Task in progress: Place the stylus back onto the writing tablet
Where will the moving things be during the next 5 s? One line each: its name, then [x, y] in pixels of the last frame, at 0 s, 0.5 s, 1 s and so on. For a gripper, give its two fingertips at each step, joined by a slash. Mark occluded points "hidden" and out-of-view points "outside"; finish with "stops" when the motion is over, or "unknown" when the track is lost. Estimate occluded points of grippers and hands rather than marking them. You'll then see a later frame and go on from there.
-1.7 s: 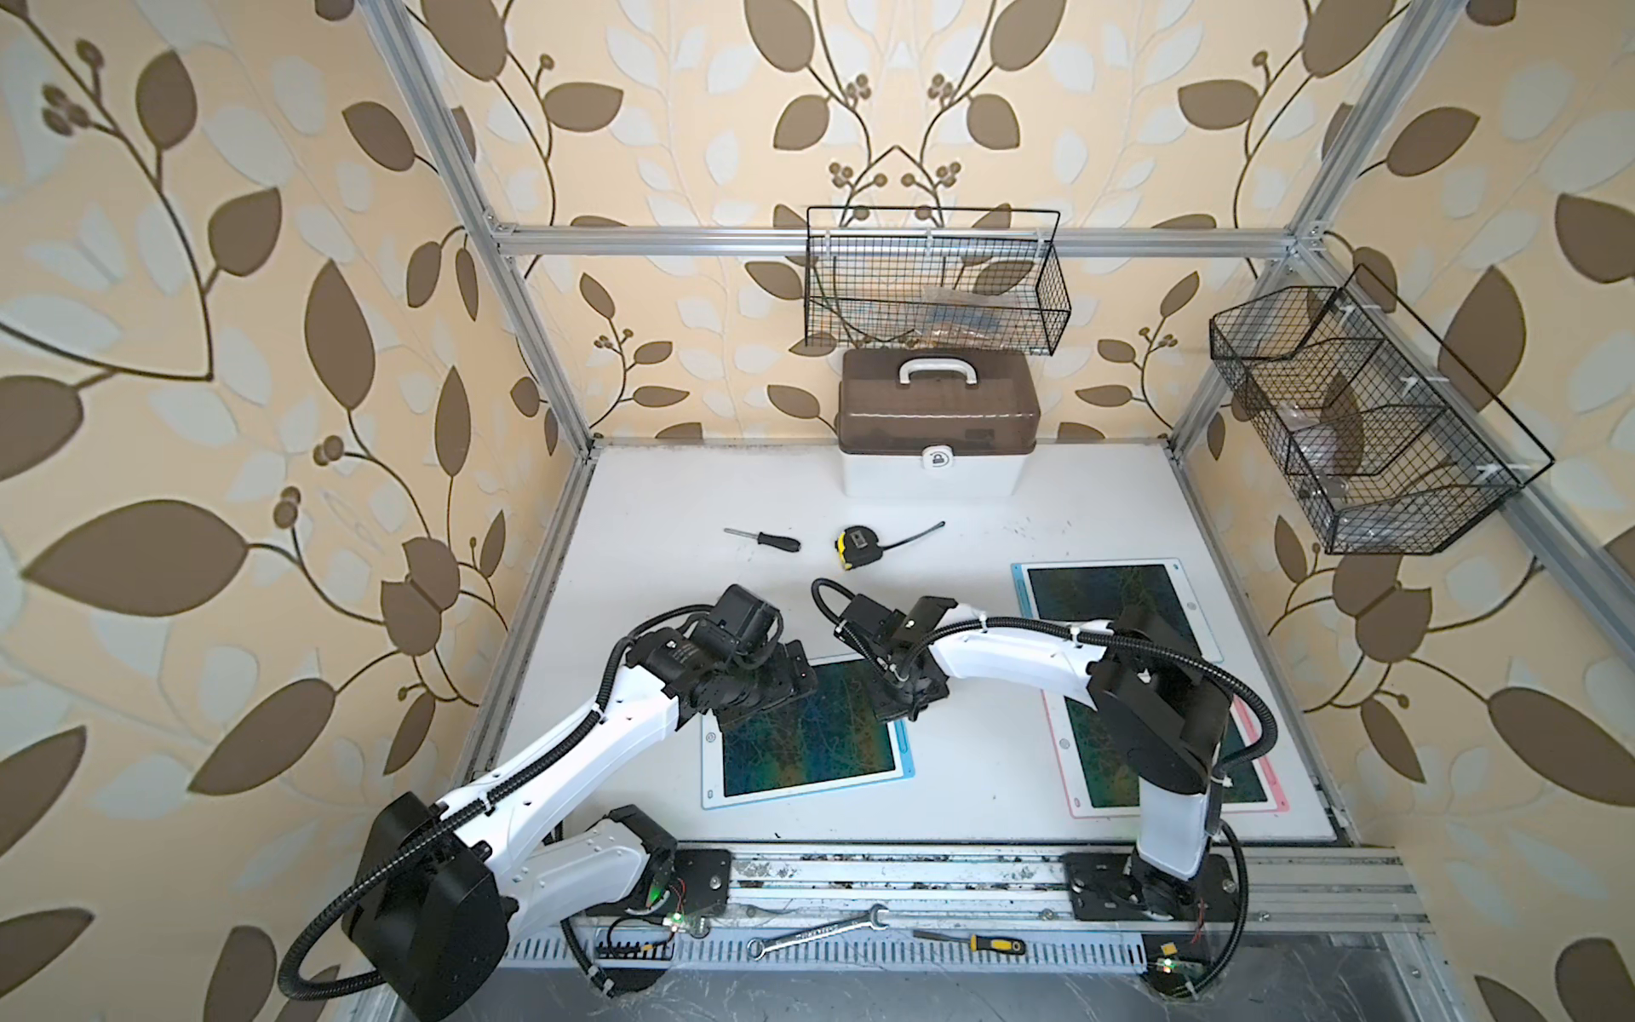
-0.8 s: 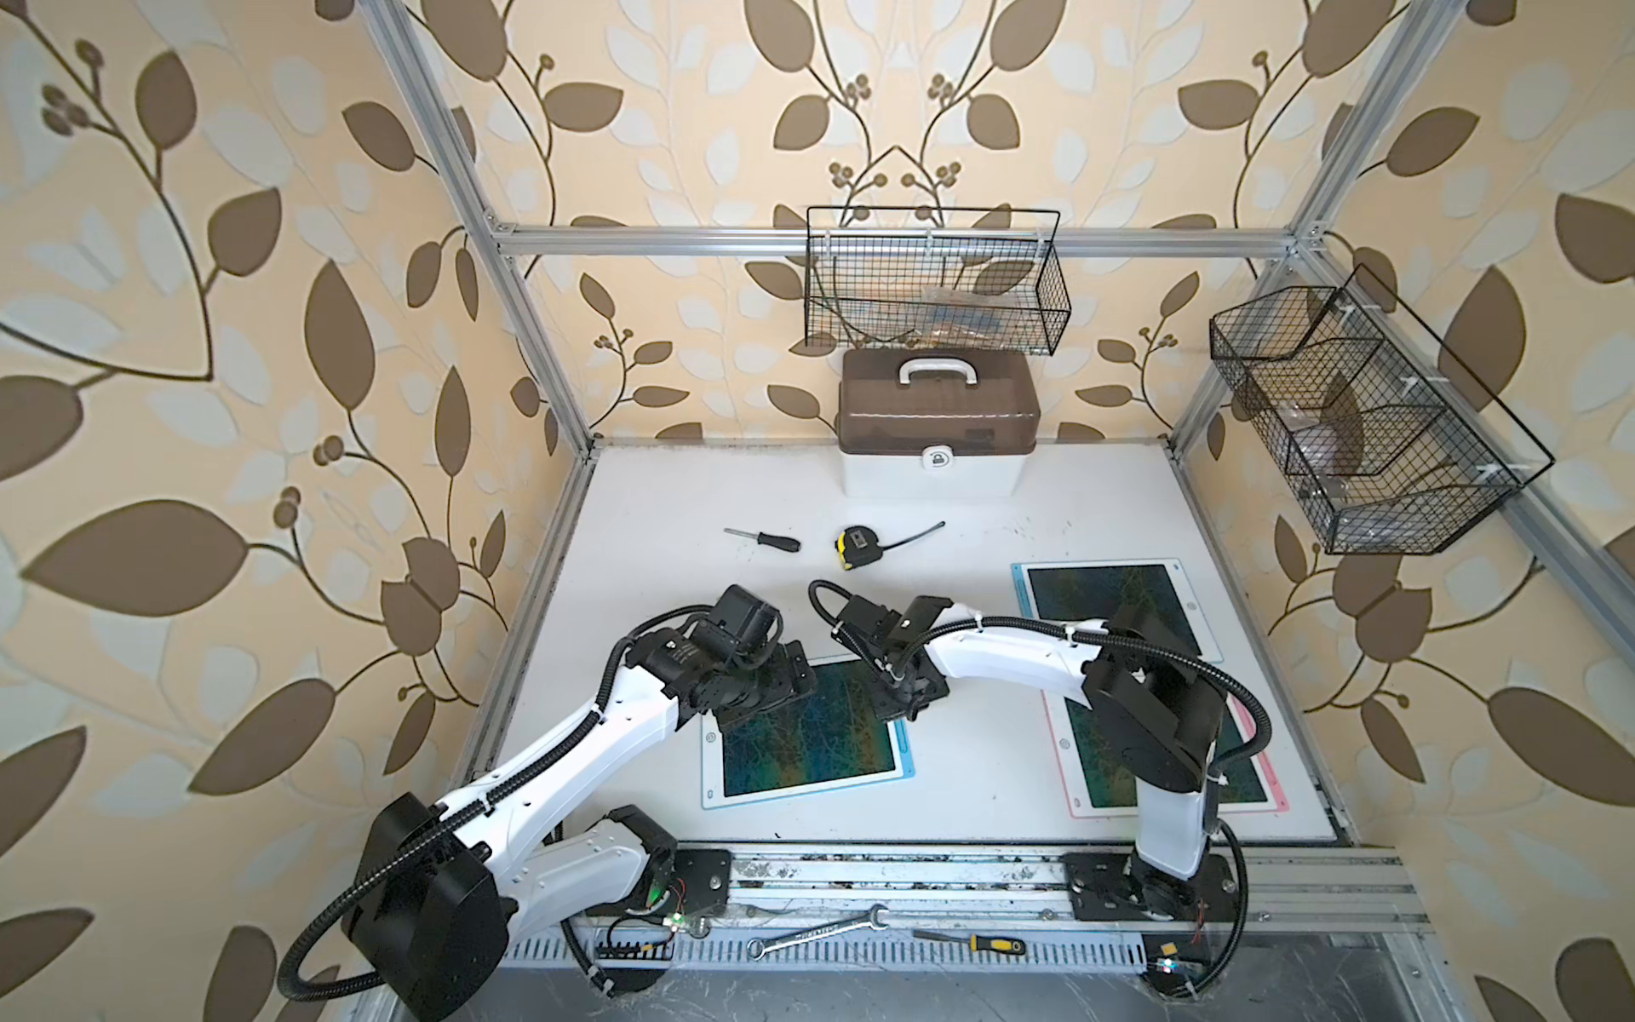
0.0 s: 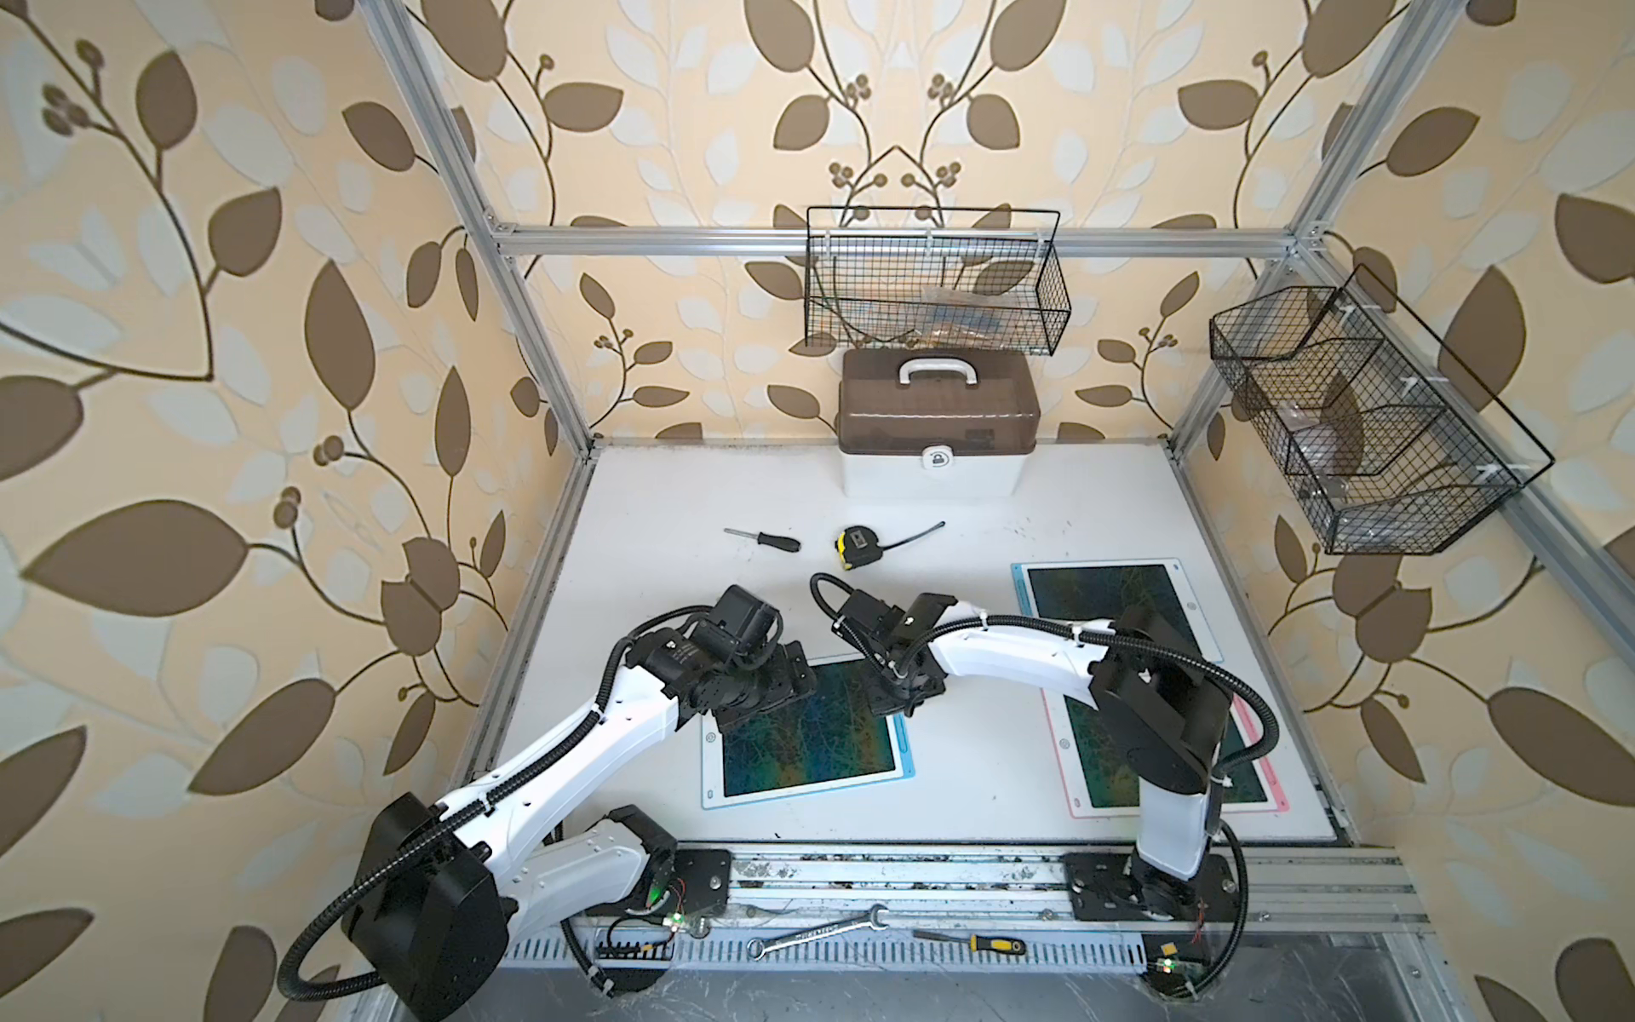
robot's left gripper: [757, 705]/[812, 680] [757, 705]/[812, 680] [755, 704]/[810, 679] [753, 706]/[808, 682] [748, 713]/[804, 689] [739, 717]/[797, 692] [736, 697]/[792, 666] [721, 695]/[777, 655] [699, 702]/[752, 660] [696, 718]/[749, 675] [695, 736]/[748, 694]
robot's right gripper: [892, 700]/[893, 700] [895, 701]/[896, 700] [896, 701]/[896, 701] [893, 701]/[899, 698] [888, 676]/[900, 674] [876, 652]/[903, 648] [886, 618]/[921, 609] [909, 617]/[947, 608] [936, 640]/[974, 633] [940, 655]/[977, 645] [937, 658]/[972, 649]

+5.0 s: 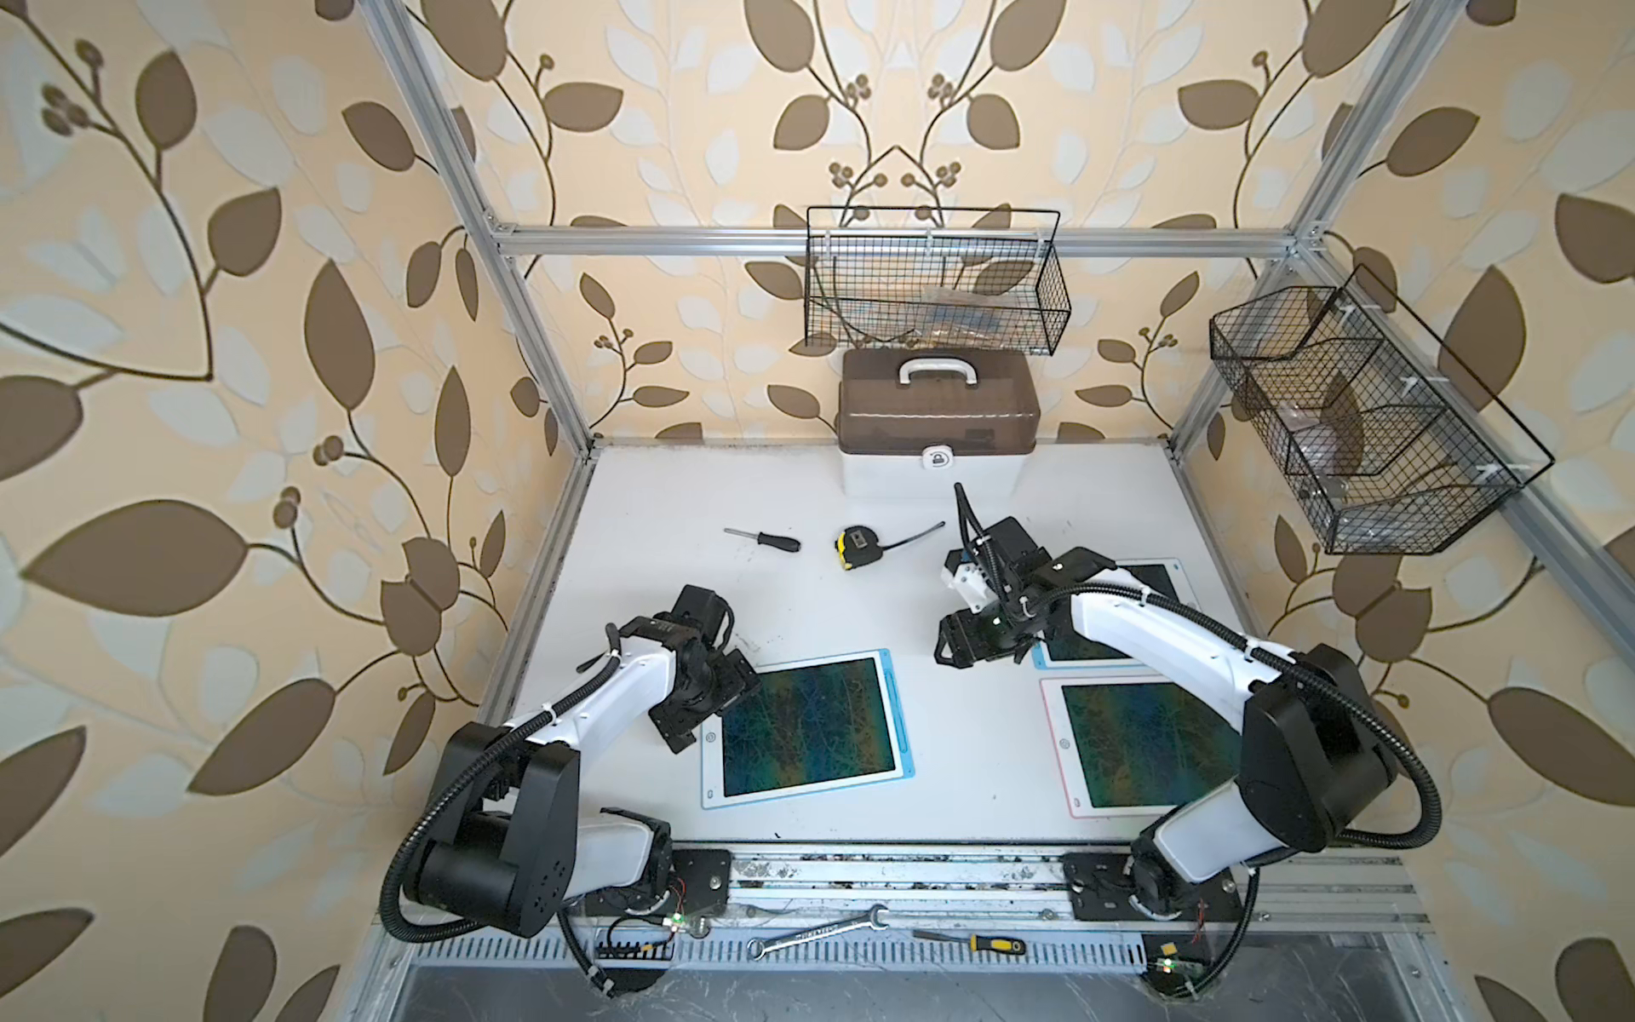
white writing tablet with blue edge: [807, 728] [810, 727] [825, 721] [845, 717] [872, 714] [899, 713] [918, 713] [930, 713] [939, 713] stops
robot's left gripper: [695, 736]/[748, 694] [702, 733]/[754, 692] [724, 722]/[779, 688] [744, 718]/[801, 689] [772, 708]/[830, 684] [803, 706]/[862, 686] [822, 705]/[882, 687] [833, 704]/[893, 688] [837, 704]/[897, 687] stops
robot's right gripper: [937, 658]/[972, 649] [944, 656]/[980, 649] [951, 648]/[987, 642] [962, 644]/[999, 640] [975, 637]/[1012, 634] [985, 627]/[1022, 626] [995, 626]/[1032, 627] [992, 630]/[1029, 629] [956, 635]/[992, 630] [947, 645]/[982, 639] [941, 651]/[976, 643]

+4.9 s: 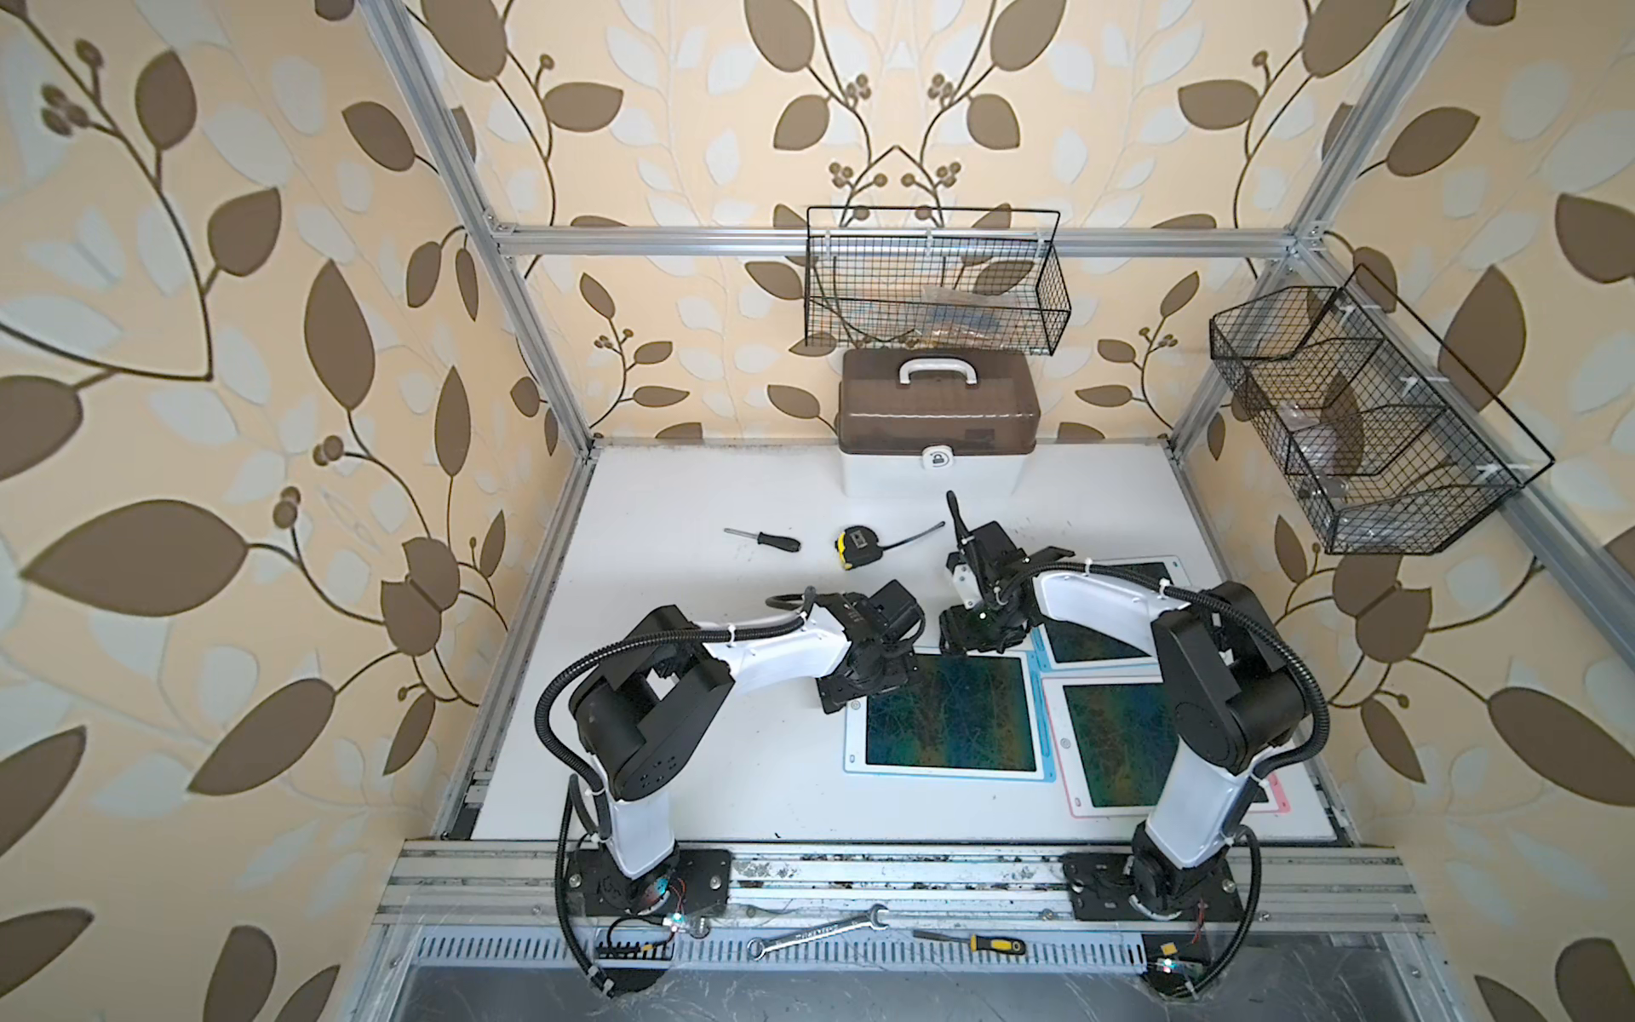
robot's left gripper: [848, 701]/[908, 684] [848, 702]/[907, 684] [852, 703]/[912, 686] [858, 709]/[918, 691] [861, 712]/[921, 694] [861, 713]/[921, 694] [847, 724]/[908, 707] [808, 690]/[867, 666] [789, 681]/[850, 658] [725, 662]/[789, 636] [634, 659]/[701, 629]
robot's right gripper: [942, 649]/[977, 642] [943, 654]/[977, 646] [943, 661]/[977, 652] [939, 668]/[973, 658] [936, 671]/[970, 660] [936, 672]/[970, 662] [956, 624]/[991, 618] [1000, 606]/[1038, 604] [1029, 615]/[1071, 620] [1067, 615]/[1115, 628] [1128, 588]/[1190, 620]

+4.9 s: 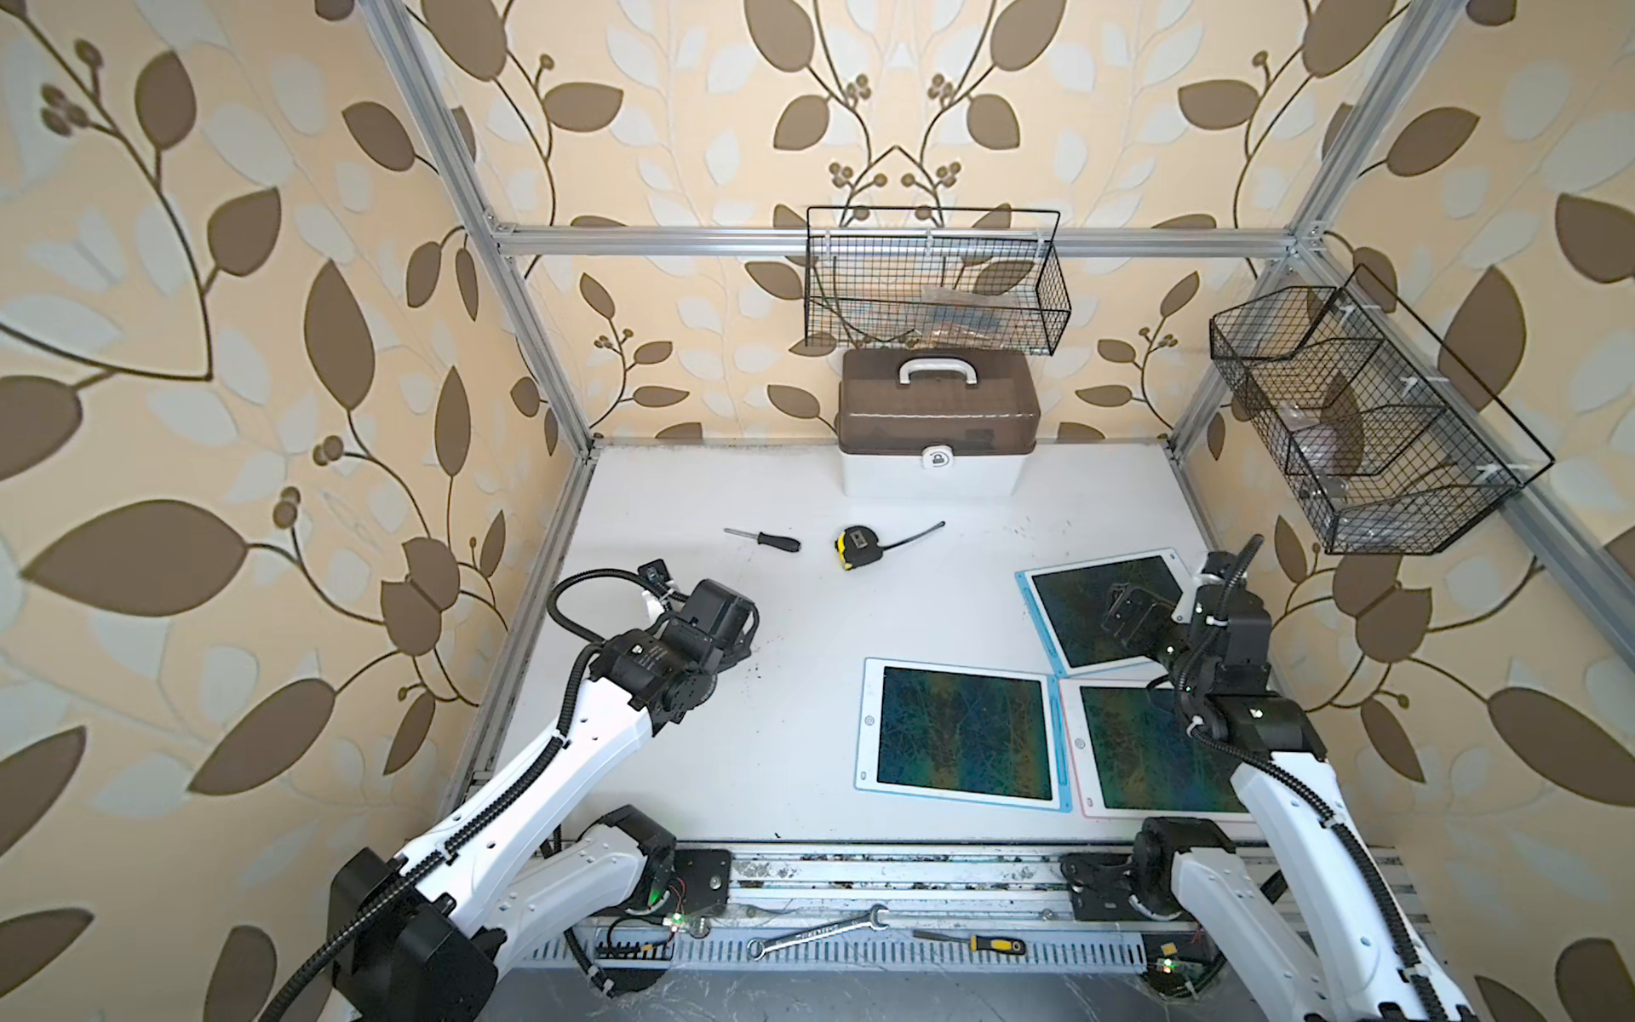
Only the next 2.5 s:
robot's left gripper: [651, 657]/[718, 628] [611, 645]/[680, 624] [600, 642]/[664, 619] [622, 612]/[684, 596] stops
robot's right gripper: [1114, 590]/[1176, 619] [1132, 597]/[1192, 627] [1096, 604]/[1160, 617] [1072, 599]/[1135, 605] stops

